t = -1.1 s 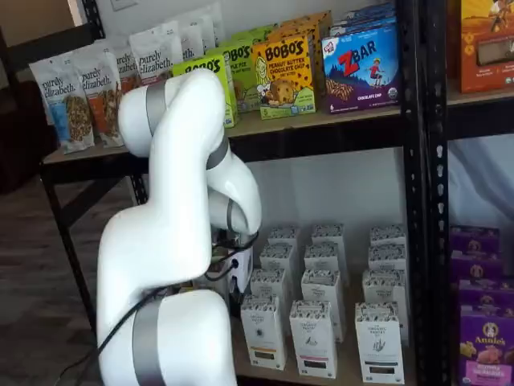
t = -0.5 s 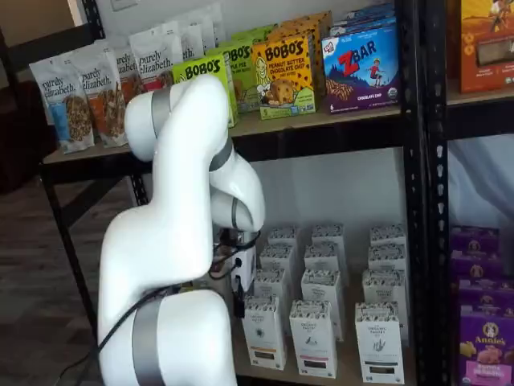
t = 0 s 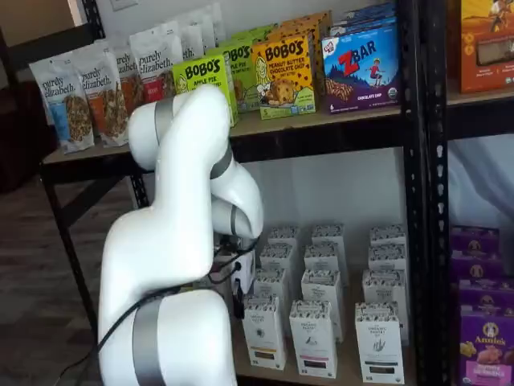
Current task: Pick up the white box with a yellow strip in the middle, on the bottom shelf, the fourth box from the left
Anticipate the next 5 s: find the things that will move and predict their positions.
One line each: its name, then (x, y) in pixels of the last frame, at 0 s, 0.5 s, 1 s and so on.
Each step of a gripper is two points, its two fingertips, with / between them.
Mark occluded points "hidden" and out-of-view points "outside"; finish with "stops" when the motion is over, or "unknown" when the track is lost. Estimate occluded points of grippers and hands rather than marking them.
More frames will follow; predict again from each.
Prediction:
white box with yellow strip: (264, 333) (264, 333) (264, 333) (264, 333) (264, 333) (264, 333) (264, 333) (264, 333) (264, 335) (262, 341) (257, 351)
gripper: (240, 309)/(248, 288) (244, 308)/(251, 285) (250, 309)/(258, 286) (256, 310)/(263, 288) (256, 314)/(263, 293) (257, 312)/(262, 296) (257, 313)/(262, 297) (258, 312)/(263, 298) (259, 312)/(262, 301) (257, 319)/(261, 307) (252, 329)/(256, 316)

